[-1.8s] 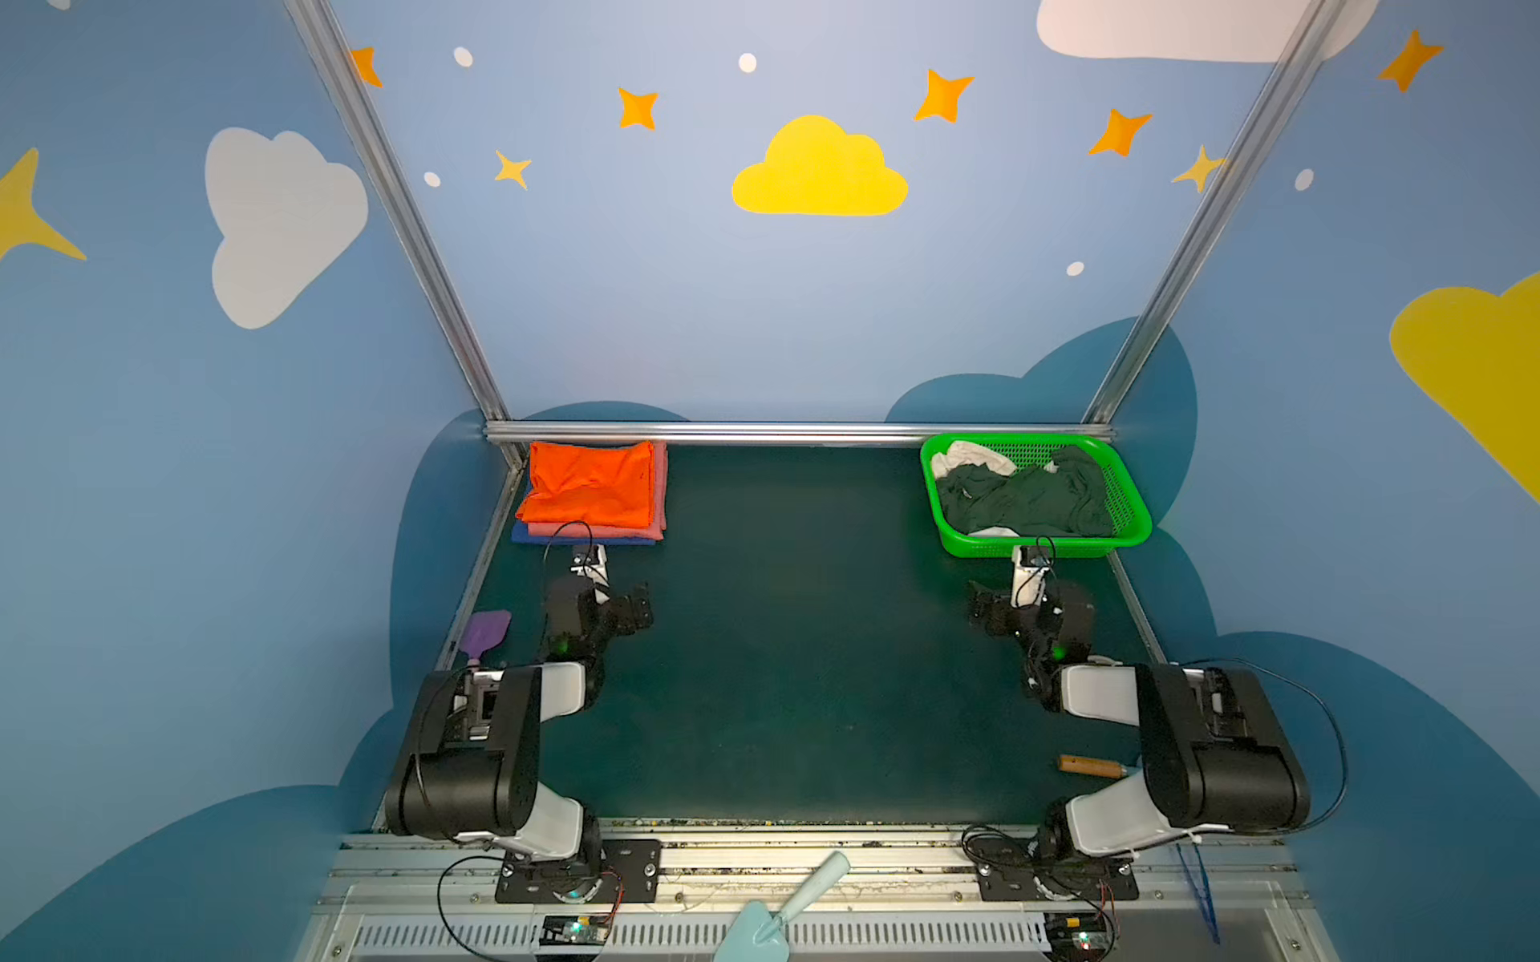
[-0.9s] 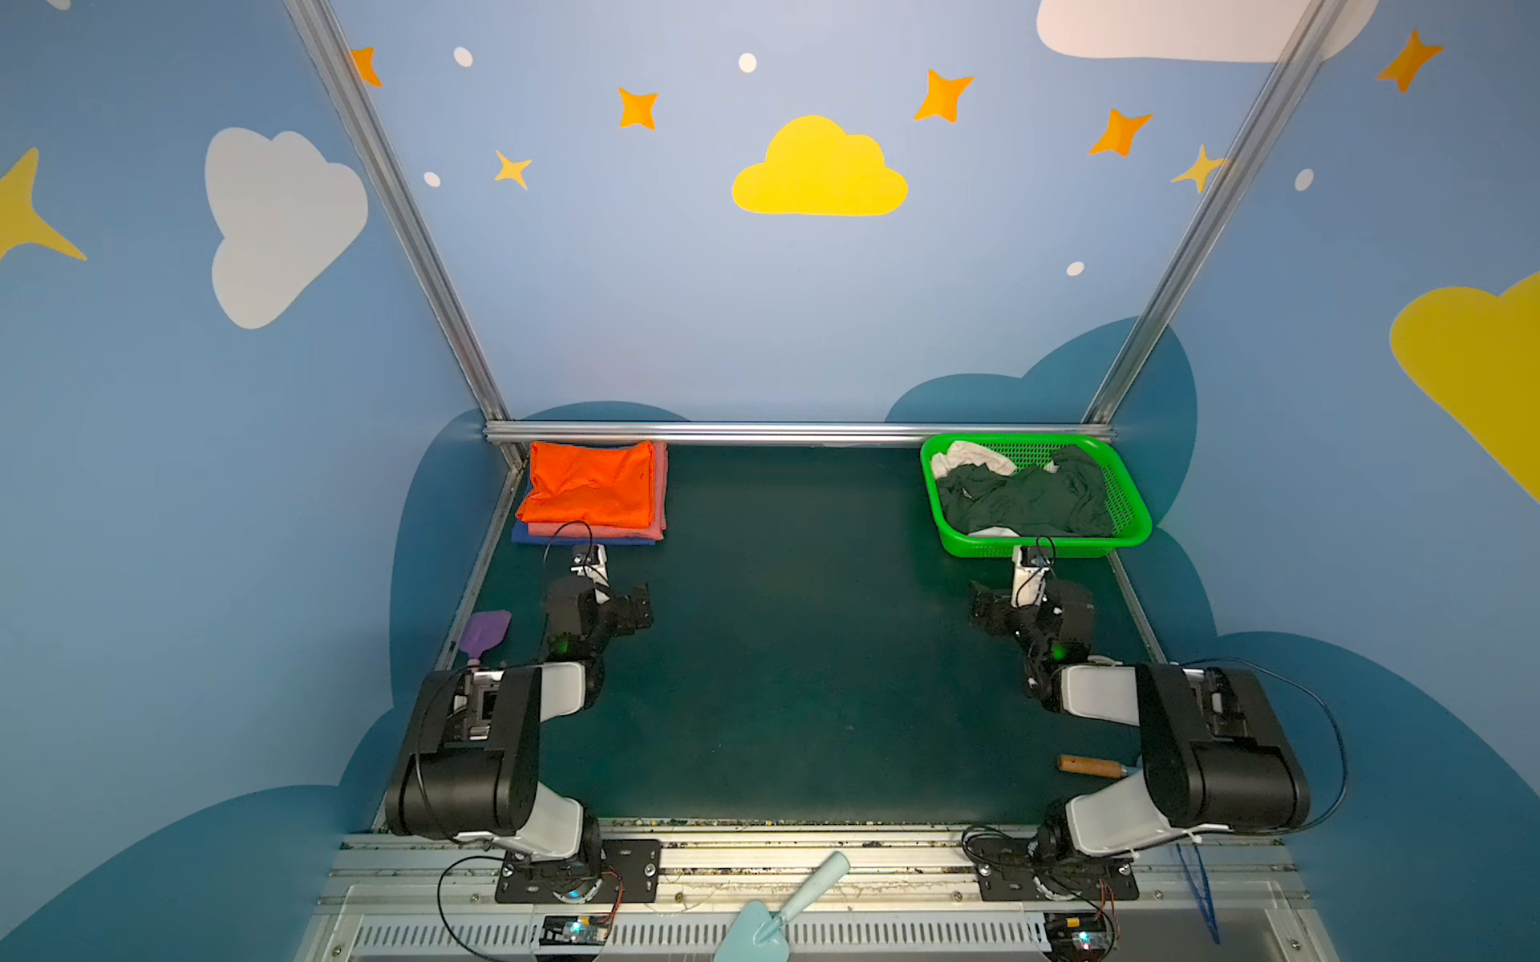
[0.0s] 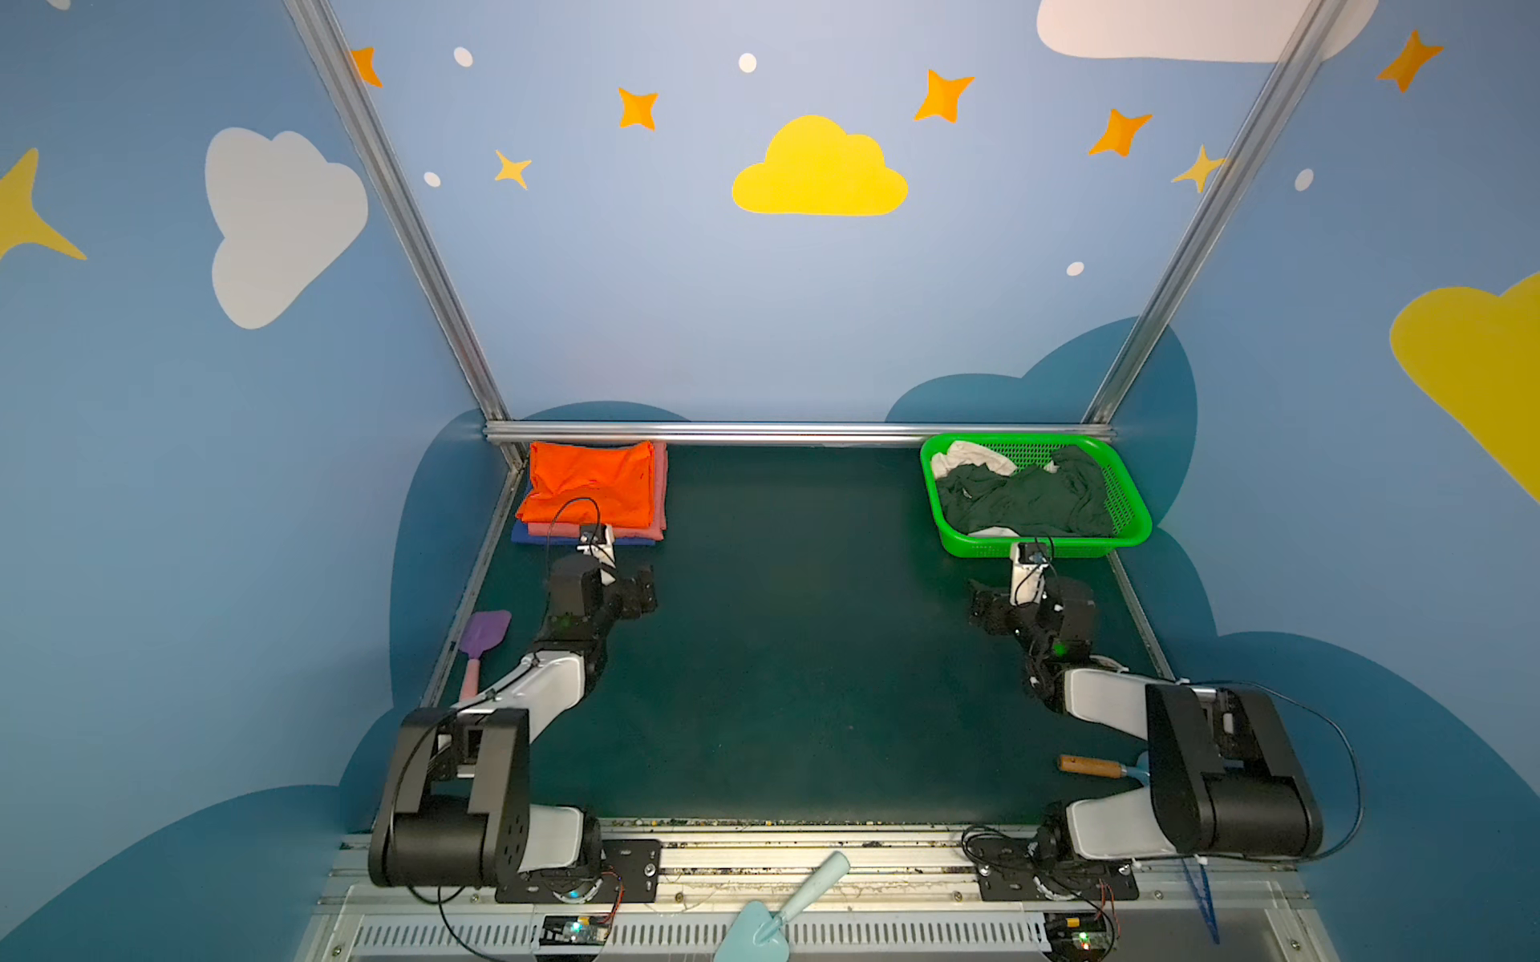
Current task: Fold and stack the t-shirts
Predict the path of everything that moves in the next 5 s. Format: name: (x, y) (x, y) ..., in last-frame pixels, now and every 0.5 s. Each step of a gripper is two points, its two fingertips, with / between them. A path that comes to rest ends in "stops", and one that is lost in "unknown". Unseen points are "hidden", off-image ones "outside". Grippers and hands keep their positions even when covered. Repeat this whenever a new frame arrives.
dark green t-shirt: (1030, 498) (1030, 498) (1030, 498) (1030, 498) (1030, 498) (1030, 498) (1030, 496) (1030, 489) (1023, 478) (999, 459) (905, 495)
left gripper: (652, 575)/(654, 606) (657, 517)/(662, 556) (658, 529)/(663, 568) (660, 540)/(665, 579) (663, 545)/(668, 583) (664, 546)/(669, 584) (666, 546)/(670, 584) stops
right gripper: (972, 589)/(972, 620) (970, 556)/(967, 592) (978, 509)/(979, 541) (983, 473)/(991, 501) (986, 478)/(999, 496) (994, 480)/(1001, 488) (1000, 473)/(1004, 479) (1003, 449)/(1005, 457) (1015, 410)/(1015, 418) (1020, 354)/(1020, 363) (888, 378)/(888, 387)

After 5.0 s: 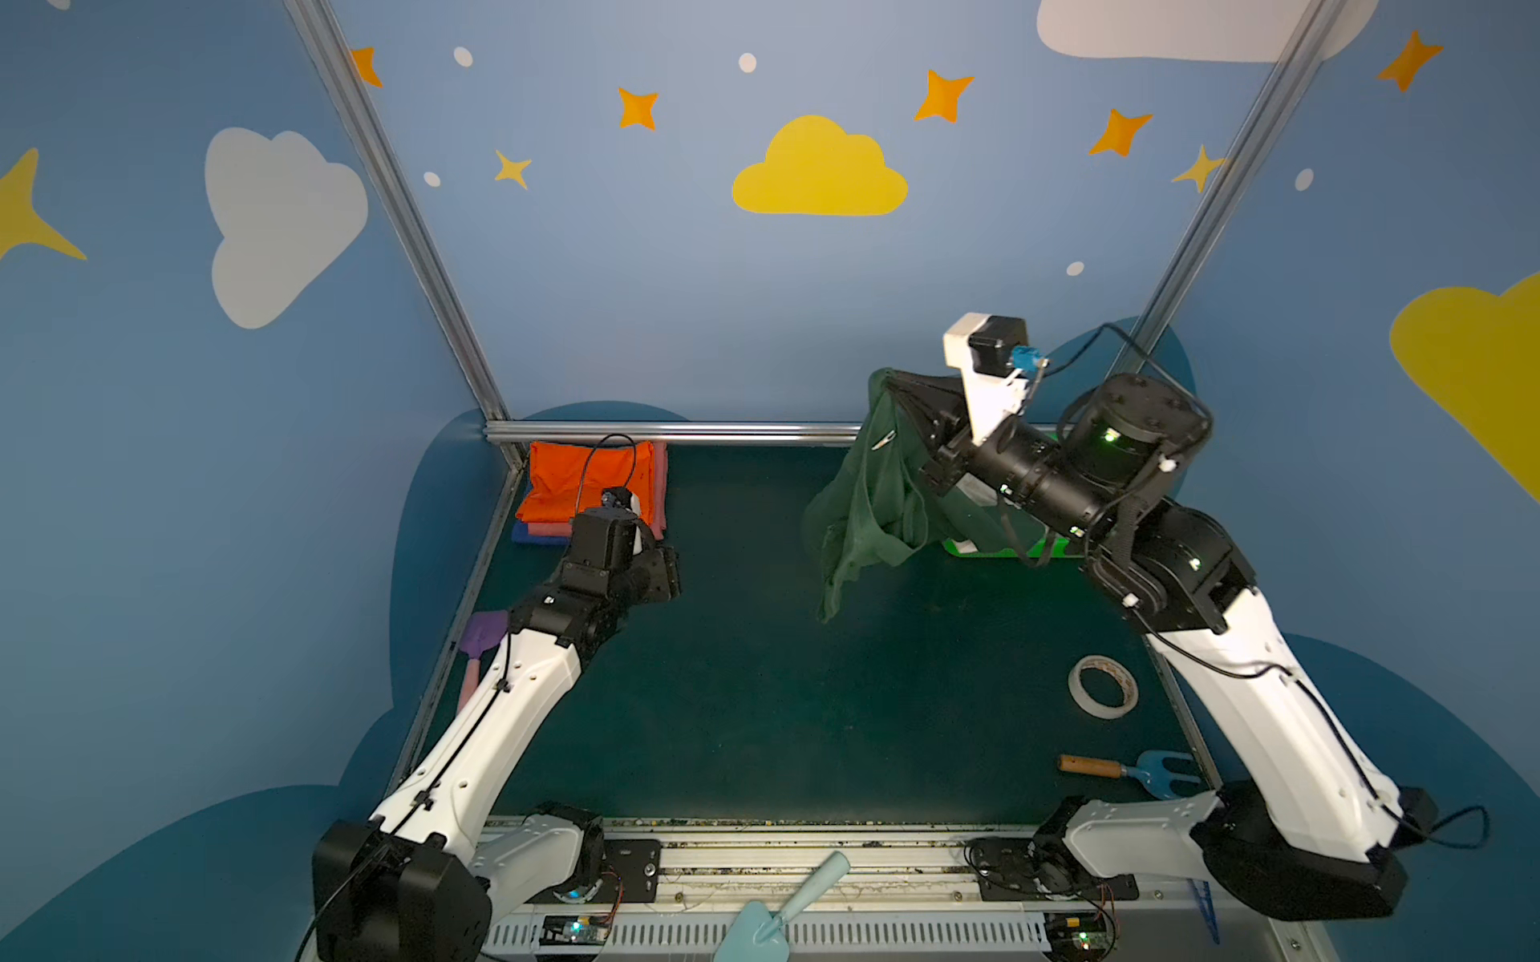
dark green t-shirt: (905, 495) (869, 521) (839, 548) (835, 579) (804, 601) (796, 618) stops
left gripper: (676, 551)/(679, 589) (655, 551)/(660, 592) (634, 550)/(641, 593) (617, 549)/(622, 590) (604, 551)/(609, 592) (602, 551)/(606, 592) (659, 553)/(664, 587) (695, 560)/(703, 587) (706, 562)/(713, 591) stops
right gripper: (888, 378)/(888, 387) (808, 430)/(809, 438) (727, 493)/(729, 500) (649, 583)/(652, 590) (611, 601)/(621, 618) (602, 606)/(626, 640) (772, 548)/(794, 577) (962, 594)/(977, 623) (984, 594)/(998, 619) (982, 589)/(996, 612) (981, 593)/(990, 605)

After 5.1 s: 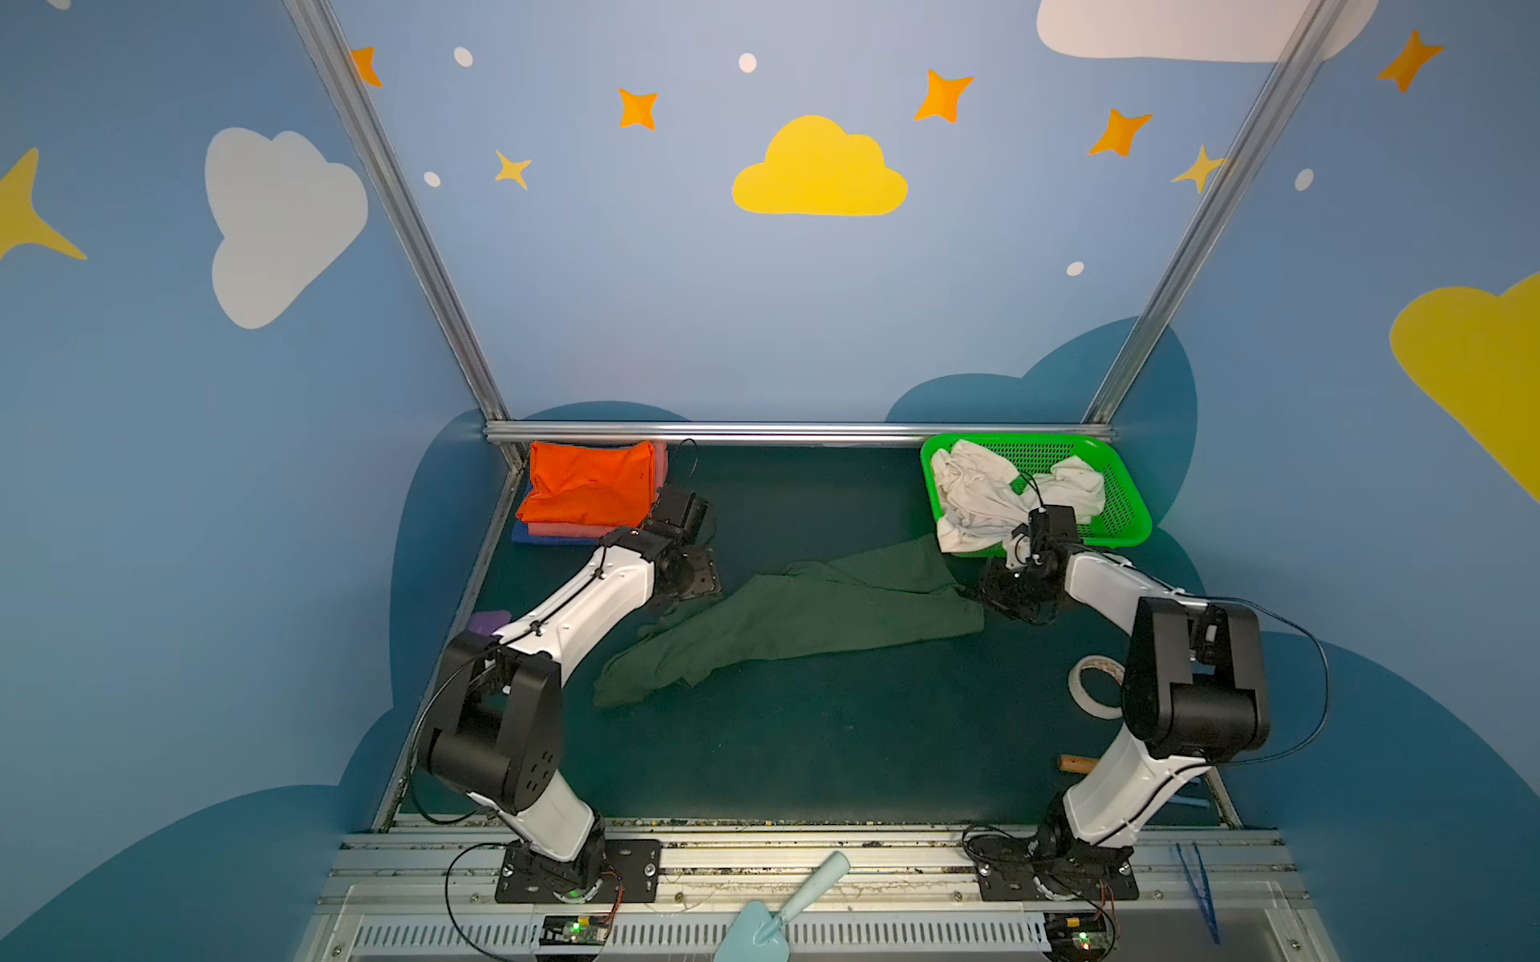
left gripper: (715, 565)/(719, 592) (717, 565)/(722, 592) (719, 570)/(726, 596) (728, 592)/(729, 612) (732, 614)/(733, 625) (742, 642)/(745, 647) (765, 685)/(770, 690) (799, 679)/(790, 704) (733, 589)/(734, 618) (718, 580)/(686, 597) (715, 585)/(680, 600)
right gripper: (982, 594)/(989, 604) (986, 599)/(989, 604) (982, 621)/(982, 628) (982, 634)/(982, 641) (978, 635)/(978, 642) (973, 637)/(973, 644) stops

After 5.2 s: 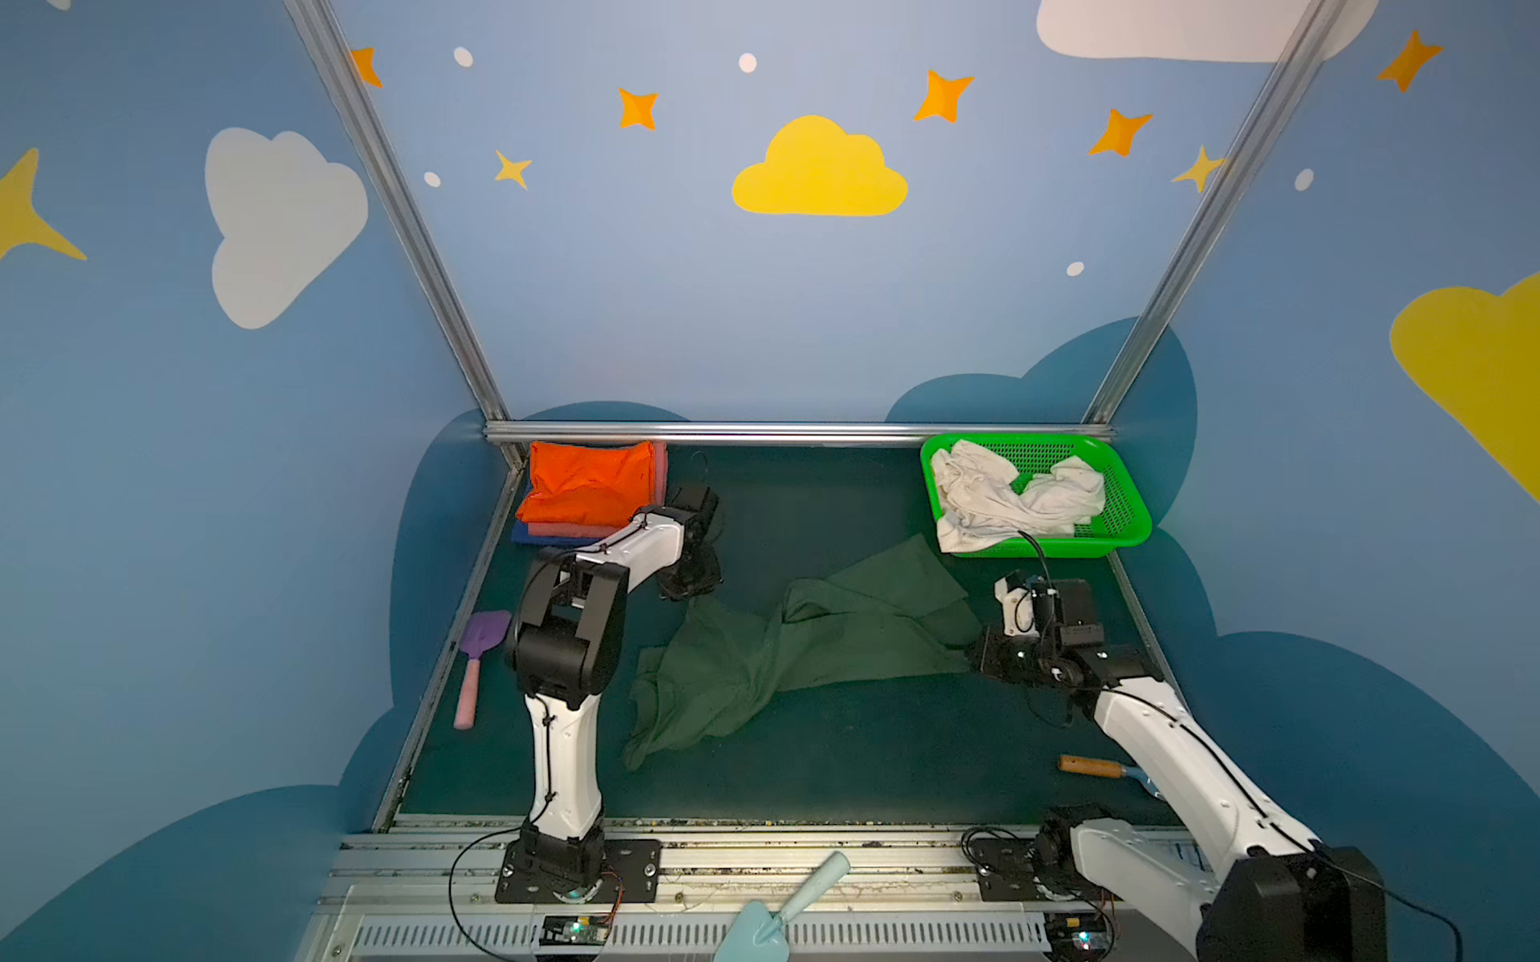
dark green t-shirt: (789, 647) (788, 646) (778, 632) (769, 594) (781, 554) (789, 505) (775, 421) (783, 508) (819, 552) (792, 430) (794, 516)
left gripper: (715, 587)/(679, 601) (700, 590)/(693, 595) (689, 542)/(685, 547) (614, 487)/(616, 495) (616, 409)/(616, 416) (615, 324)/(613, 332) (599, 230)/(601, 239) (629, 325)/(631, 335) (635, 278)/(637, 288) (655, 197)/(657, 206) (695, 427)/(695, 437)
right gripper: (967, 645)/(967, 652) (972, 641)/(972, 649) (994, 611)/(994, 618) (1024, 538)/(1024, 545) (996, 462)/(996, 470) (975, 386)/(975, 393) (995, 327)/(995, 334) (983, 386)/(983, 393) (976, 359)/(976, 366) (976, 275)/(976, 282) (914, 443)/(914, 451)

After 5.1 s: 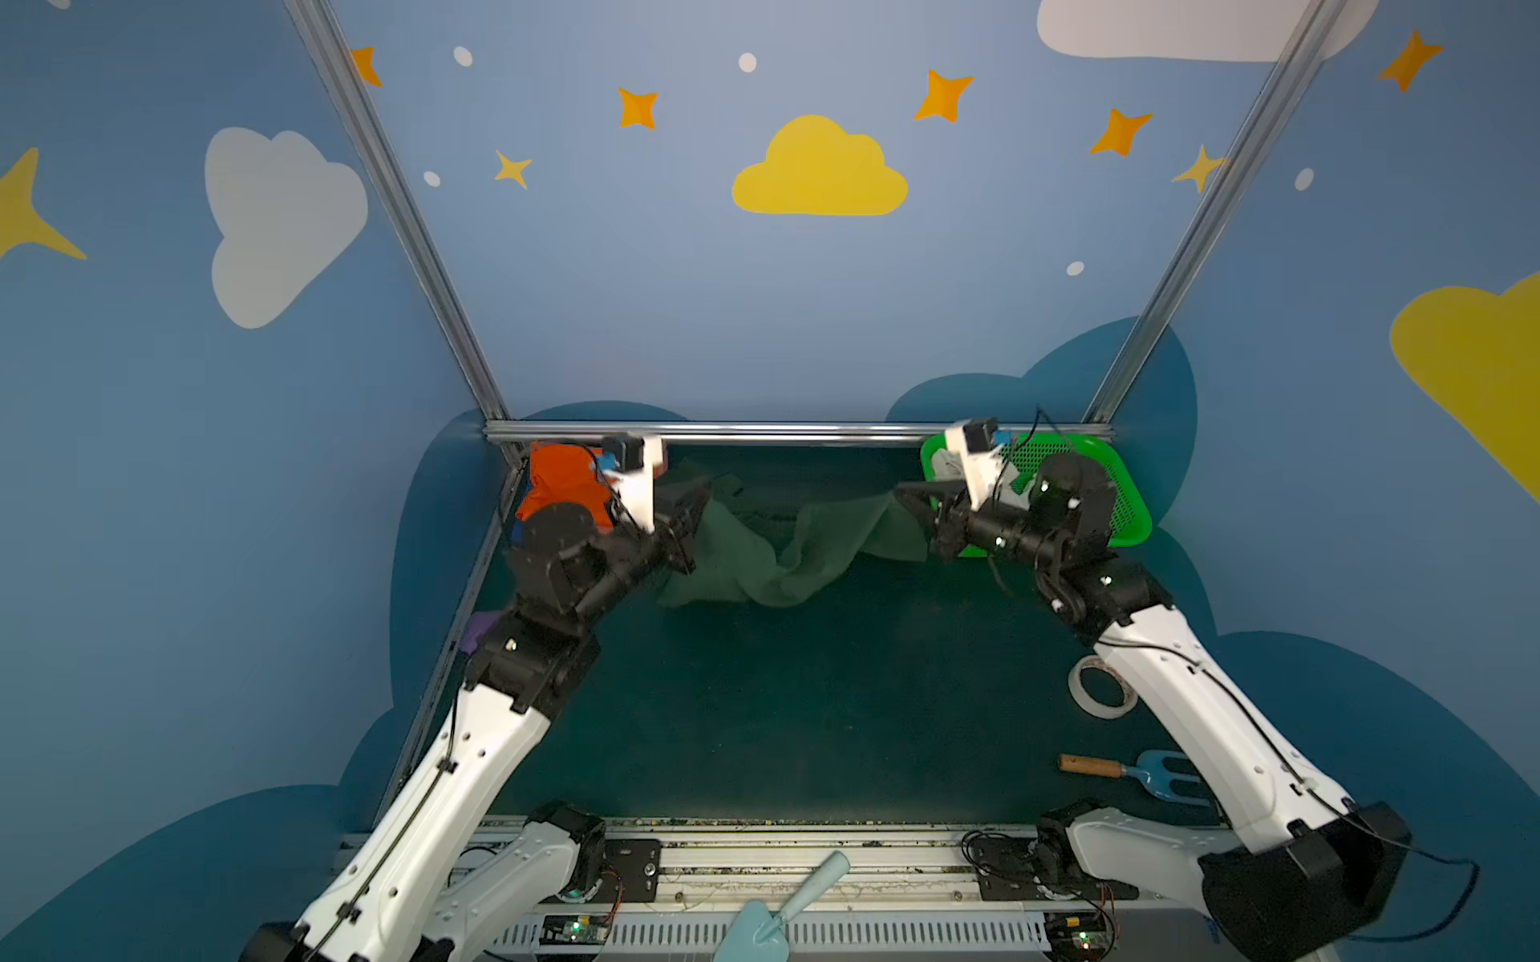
dark green t-shirt: (794, 539) (780, 592) (783, 604) (785, 618) (789, 633) (789, 633) (789, 633) (789, 633) (789, 633) (783, 633) (773, 633)
left gripper: (705, 488)/(705, 498) (651, 630)/(655, 638) (596, 678)/(601, 685) (564, 688)/(582, 710) (584, 668)/(616, 709) (671, 619)/(687, 649) (740, 622)/(710, 635) (741, 642)/(704, 643) (709, 637)/(694, 639) (640, 641)/(633, 643) (578, 640)/(560, 654)
right gripper: (898, 488)/(898, 495) (925, 620)/(925, 627) (966, 665)/(966, 672) (991, 676)/(988, 698) (992, 656)/(985, 700) (946, 610)/(941, 649) (881, 590)/(893, 613) (858, 600)/(879, 616) (861, 620)/(883, 632) (865, 633)/(887, 642) (866, 635)/(888, 645)

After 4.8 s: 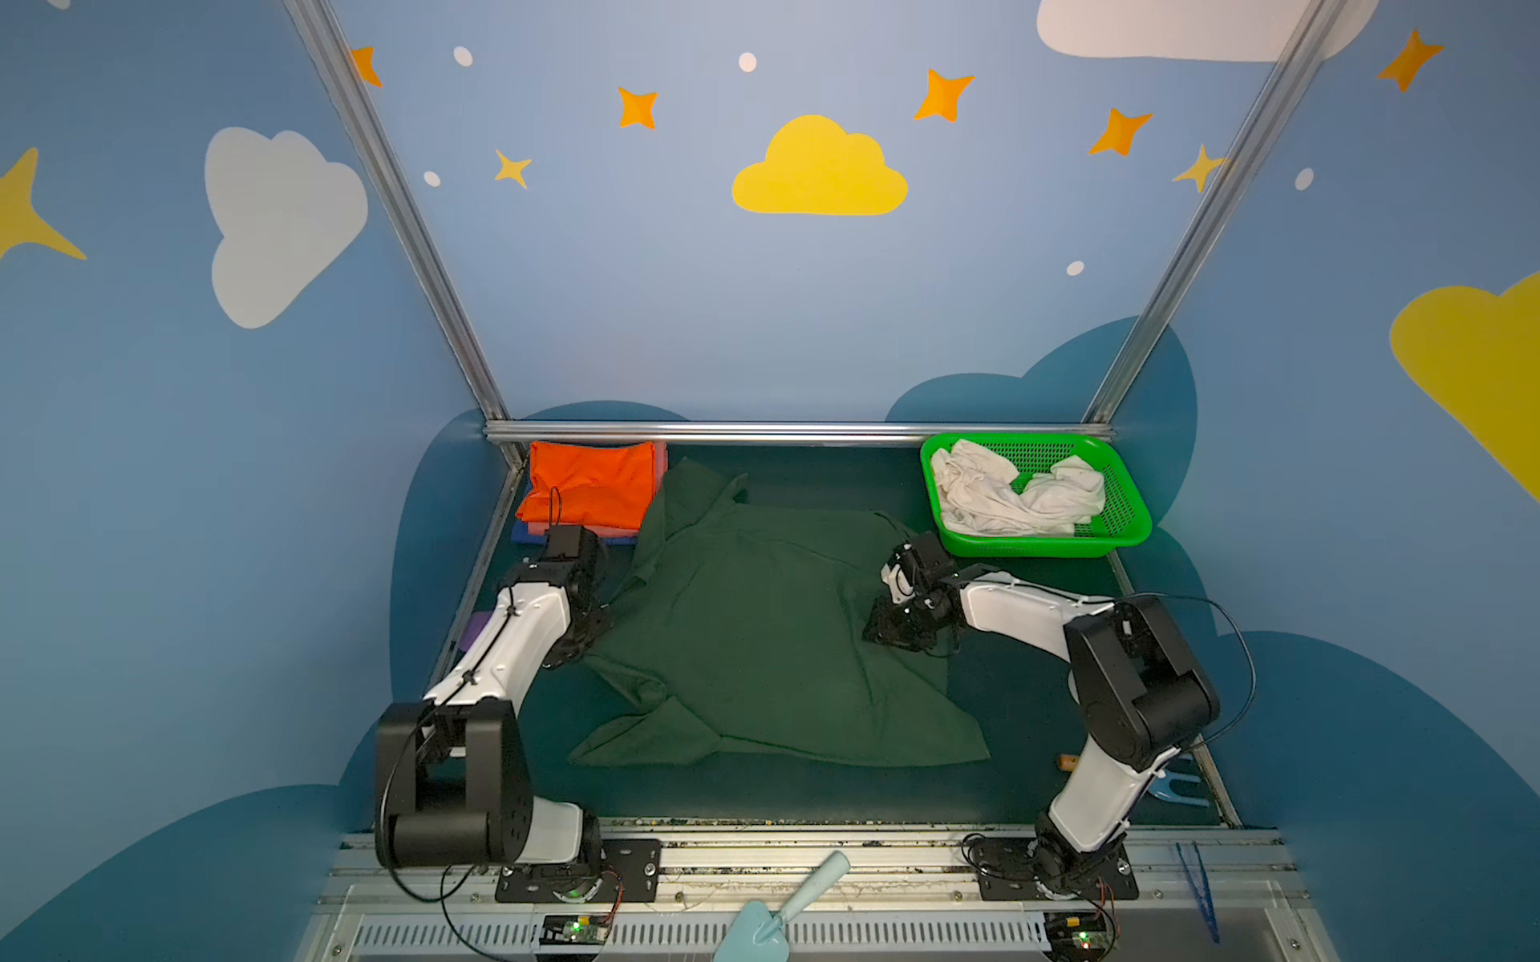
left gripper: (587, 649)/(580, 652) (565, 625)/(529, 657) (650, 575)/(606, 604) (657, 575)/(613, 595) (650, 576)/(628, 585) (621, 563)/(613, 568) (582, 546)/(573, 556) (584, 522)/(554, 552) (619, 567)/(575, 601) (639, 613)/(594, 639) (622, 621)/(581, 644)
right gripper: (866, 635)/(888, 645) (866, 635)/(888, 645) (873, 640)/(895, 647) (877, 640)/(899, 647) (880, 640)/(901, 647) (886, 637)/(907, 644) (888, 633)/(910, 640) (895, 610)/(918, 621) (830, 620)/(857, 632) (705, 665)/(723, 681) (659, 685)/(668, 704)

